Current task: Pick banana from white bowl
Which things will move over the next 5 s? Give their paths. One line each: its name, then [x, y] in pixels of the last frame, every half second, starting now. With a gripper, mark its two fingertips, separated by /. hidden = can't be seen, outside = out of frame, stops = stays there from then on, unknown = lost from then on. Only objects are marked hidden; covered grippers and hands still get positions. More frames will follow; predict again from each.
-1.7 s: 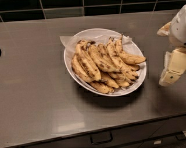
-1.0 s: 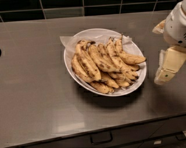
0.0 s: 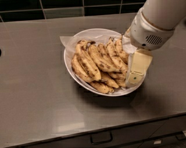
robot gripper: [129, 85]/[125, 35] [112, 81]/[110, 29] [95, 75]/[105, 25] [92, 75]/[105, 25] [89, 73]/[104, 29] [86, 71]/[102, 34] [83, 72]/[99, 39] [71, 65]/[90, 36] [70, 64]/[88, 38] [74, 64]/[91, 42] [77, 66]/[94, 45]

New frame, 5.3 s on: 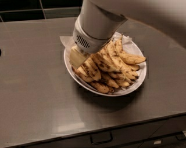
brown-spotted yellow banana: [87, 60] [87, 60] [87, 60] [87, 60] [86, 60] [85, 60] [85, 59] [85, 59] [85, 59] [85, 58] [89, 50]
robot gripper: [77, 67]/[94, 47] [79, 65]/[93, 50] [80, 64]/[92, 51] [80, 64]/[91, 51] [79, 63]/[90, 51] [78, 63]/[89, 51] [77, 63]/[89, 50] [76, 65]/[90, 49] [79, 62]/[88, 52] [78, 62]/[87, 52] [84, 56]/[92, 47]

